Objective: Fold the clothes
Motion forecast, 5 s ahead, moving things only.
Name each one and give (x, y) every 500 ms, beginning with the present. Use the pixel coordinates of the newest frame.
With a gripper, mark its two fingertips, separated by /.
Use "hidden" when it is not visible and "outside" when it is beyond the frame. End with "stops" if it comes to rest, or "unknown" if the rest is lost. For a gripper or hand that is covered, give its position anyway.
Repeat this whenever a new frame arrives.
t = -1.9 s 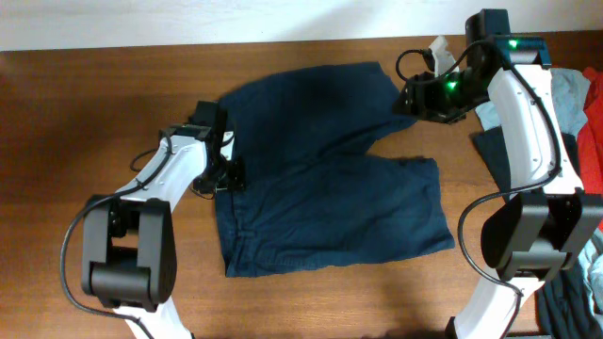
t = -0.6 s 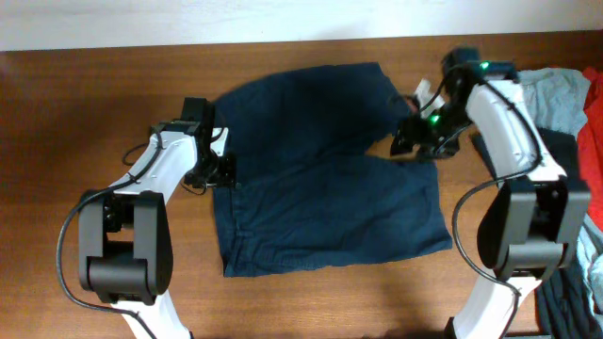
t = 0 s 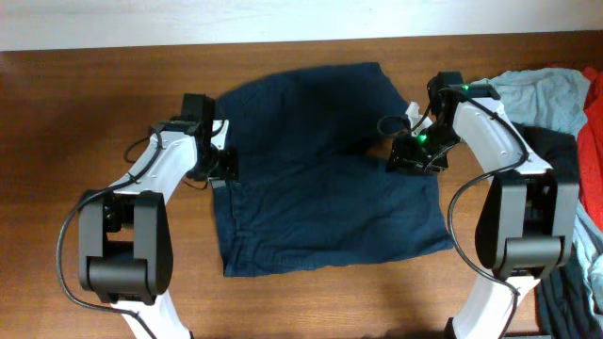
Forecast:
navy blue shorts: (315, 173) (316, 173) (313, 174) (306, 174) (300, 175) (295, 175) (293, 175) (292, 173) (283, 178) (269, 184) (265, 185)
robot's left gripper: (214, 171)/(234, 170) (227, 167)/(238, 167) (224, 164)/(224, 164) (216, 169)/(216, 169) (210, 154)/(210, 154) (209, 153)/(209, 153) (208, 153)/(208, 153) (208, 153)/(208, 153) (206, 160)/(206, 160) (172, 176)/(172, 176) (165, 173)/(175, 173)
robot's right gripper: (387, 170)/(403, 173) (387, 169)/(403, 172) (390, 170)/(407, 173) (414, 168)/(433, 174) (420, 155)/(439, 161) (408, 185)/(422, 190) (402, 183)/(416, 188) (392, 167)/(406, 170) (403, 166)/(419, 168) (406, 166)/(421, 169) (355, 178)/(368, 178)

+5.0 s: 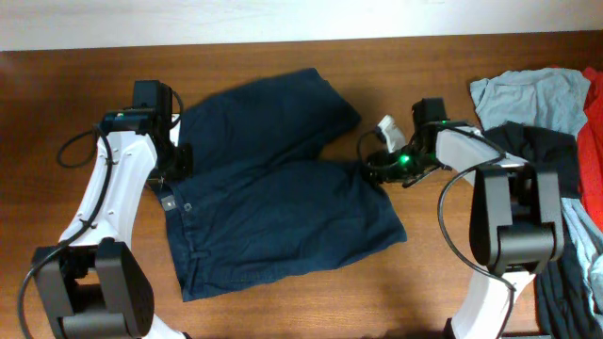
robot's left gripper: (165, 173)/(175, 173) (168, 169)/(178, 168) (168, 169)/(178, 168) (168, 167)/(178, 166) (168, 167)/(178, 166) (168, 167)/(179, 166) (162, 170)/(187, 169) (158, 209)/(180, 200) (210, 302)/(227, 290) (226, 296)/(227, 295) (229, 295)/(229, 295)
robot's right gripper: (355, 178)/(368, 178) (377, 172)/(380, 173) (387, 148)/(406, 150) (366, 158)/(383, 161) (363, 155)/(377, 159) (369, 130)/(370, 130) (391, 137)/(410, 143) (410, 150)/(431, 159) (412, 179)/(439, 191) (410, 190)/(436, 202) (390, 212)/(407, 222)

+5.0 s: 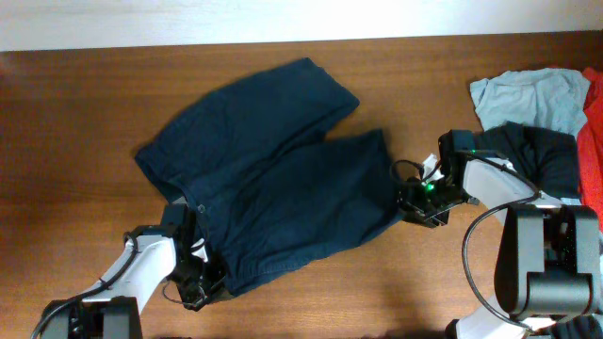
navy blue shorts: (269, 176) (267, 176) (263, 175) (264, 170) (264, 170) (263, 169) (262, 161) (263, 149) (261, 146) (255, 145) (248, 144)
robot's left gripper: (229, 295)/(229, 295) (220, 292)/(220, 292) (209, 272)/(209, 272) (198, 234)/(198, 234) (198, 234)/(198, 234) (198, 234)/(198, 234) (198, 236)/(198, 236) (186, 216)/(186, 216) (165, 196)/(166, 196) (144, 196)/(144, 196) (139, 193)/(139, 193)
robot's right gripper: (390, 210)/(406, 219) (417, 200)/(419, 200) (409, 109)/(413, 110) (380, 148)/(398, 153) (372, 185)/(397, 193) (378, 192)/(386, 195) (397, 156)/(397, 156) (379, 82)/(380, 82) (342, 60)/(343, 60) (315, 46)/(316, 46) (309, 58)/(310, 58)

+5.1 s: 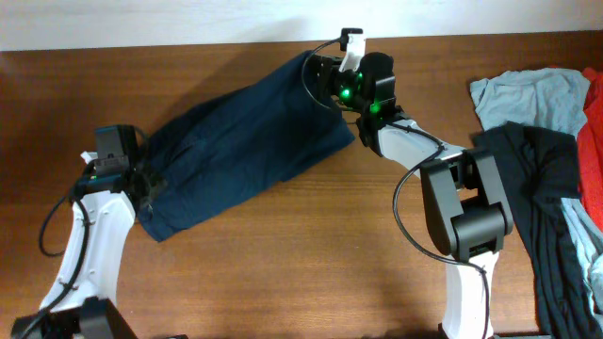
navy blue shorts: (247, 144) (244, 148) (243, 150) (243, 150) (245, 151) (253, 158) (282, 161) (310, 163) (303, 161) stops
robot's left gripper: (137, 190)/(137, 190) (125, 203)/(143, 187) (134, 208)/(155, 194) (127, 194)/(158, 169) (167, 190)/(167, 190) (168, 190)/(173, 188) (176, 181)/(194, 176) (231, 145)/(231, 145) (225, 157)/(225, 157) (212, 161)/(214, 161) (240, 176)/(243, 176)
robot's right gripper: (307, 57)/(309, 57) (291, 73)/(314, 72) (305, 115)/(328, 123) (321, 93)/(355, 87) (306, 114)/(312, 113) (320, 160)/(324, 160) (395, 168)/(401, 168) (342, 138)/(345, 138) (316, 200)/(321, 197) (317, 176)/(319, 175) (309, 124)/(314, 122)

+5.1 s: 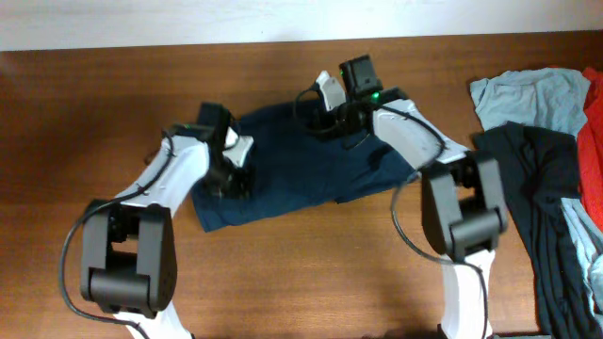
robot's left gripper: (245, 192)/(249, 192) (249, 227)/(251, 227) (249, 229)/(251, 229) (248, 233)/(249, 233) (247, 234)/(248, 234) (233, 178)/(243, 179) (212, 178)/(214, 178) (182, 179)/(191, 178) (151, 196)/(177, 182) (183, 211)/(206, 198) (194, 200)/(209, 194)
robot's right gripper: (306, 130)/(310, 129) (324, 109)/(330, 110) (348, 110)/(351, 112) (329, 116)/(329, 117) (367, 114)/(369, 115) (390, 117)/(398, 122) (365, 172)/(373, 172) (384, 182)/(395, 183) (388, 161)/(413, 164) stops

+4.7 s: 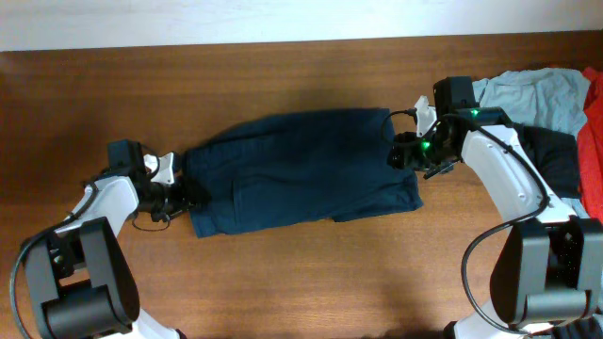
navy blue shorts: (301, 170) (301, 170) (298, 171) (295, 172) (300, 173) (318, 173) (327, 176) (327, 176) (327, 177) (334, 181) (334, 181)
robot's left gripper: (188, 206)/(207, 197) (203, 197)/(208, 195) (185, 182)/(186, 182) (206, 137)/(207, 137) (290, 149)/(291, 149) (327, 155)/(328, 156) (347, 177)/(354, 178) (329, 141)/(355, 145) (276, 141)/(283, 141) (273, 158)/(279, 158) (266, 185)/(270, 185)
robot's right gripper: (389, 160)/(414, 163) (389, 160)/(414, 163) (389, 161)/(414, 164) (389, 161)/(414, 164) (388, 164)/(415, 167) (388, 164)/(415, 167) (391, 167)/(419, 170) (391, 167)/(420, 170) (330, 171)/(337, 169) (351, 210)/(355, 209) (350, 211)/(357, 210)

